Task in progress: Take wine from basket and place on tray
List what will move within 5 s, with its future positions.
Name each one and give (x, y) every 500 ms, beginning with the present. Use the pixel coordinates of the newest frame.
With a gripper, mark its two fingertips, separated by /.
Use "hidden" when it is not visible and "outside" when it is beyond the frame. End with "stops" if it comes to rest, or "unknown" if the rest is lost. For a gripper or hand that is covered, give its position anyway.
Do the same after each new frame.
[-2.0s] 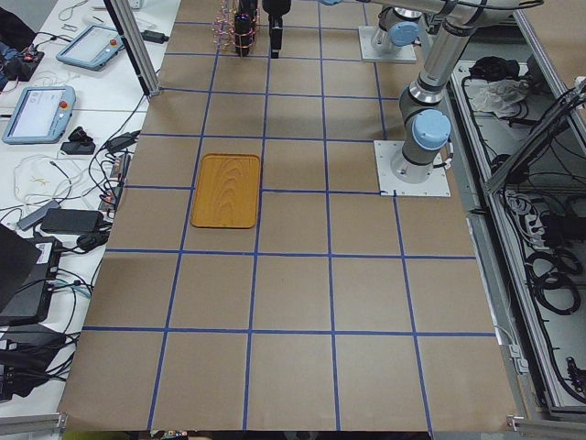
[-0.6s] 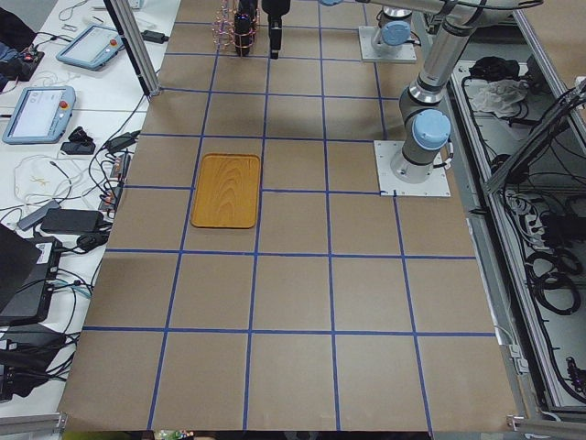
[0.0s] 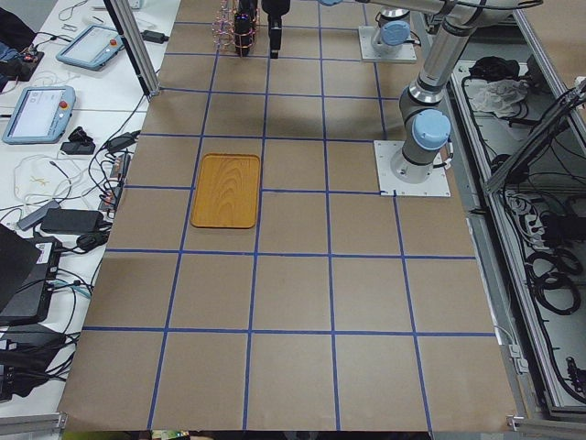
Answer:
dark wine bottle: (246, 13) (246, 13) (246, 13) (246, 13) (246, 13) (246, 9) (246, 3) (252, 1) (262, 2) (270, 30) (279, 59)
robot's right gripper: outside outside outside outside outside outside outside outside outside (283, 18)/(284, 13) (288, 55)/(289, 50)

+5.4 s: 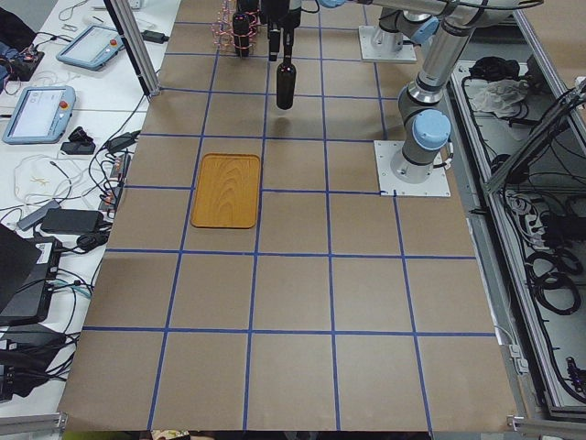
dark wine bottle: (286, 81) (287, 84) (288, 87) (289, 90) (289, 90) (289, 90) (289, 90) (289, 90) (272, 103) (252, 117) (238, 133)
robot's left gripper: (272, 61)/(272, 41) (272, 61)/(272, 41) (272, 61)/(271, 41) (267, 62)/(266, 42) (281, 61)/(278, 43) (296, 68)/(293, 51) (292, 68)/(292, 57) (290, 69)/(289, 61) (282, 67)/(282, 61) (253, 73)/(254, 66) (237, 118)/(239, 110)
robot's right gripper: (289, 68)/(290, 62) (290, 72)/(291, 66) (284, 65)/(286, 53) (269, 18)/(268, 5) outside outside outside stops

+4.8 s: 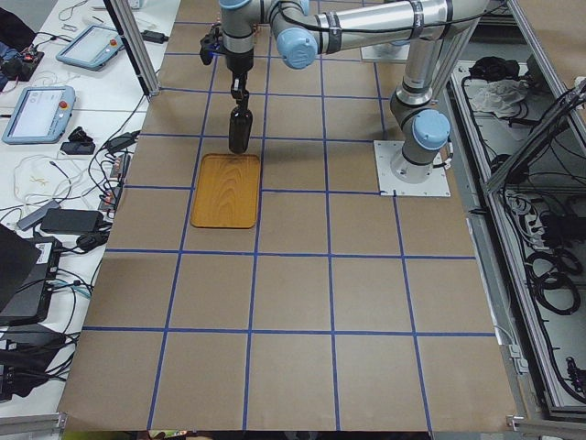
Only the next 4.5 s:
dark wine bottle: (240, 126) (234, 145) (229, 164) (222, 169) stops
robot's left gripper: (241, 103)/(243, 95) (228, 134)/(231, 127) (224, 145)/(227, 137) (223, 146)/(227, 135) (230, 124)/(239, 103) (266, 74)/(269, 55) (283, 57)/(284, 40) stops

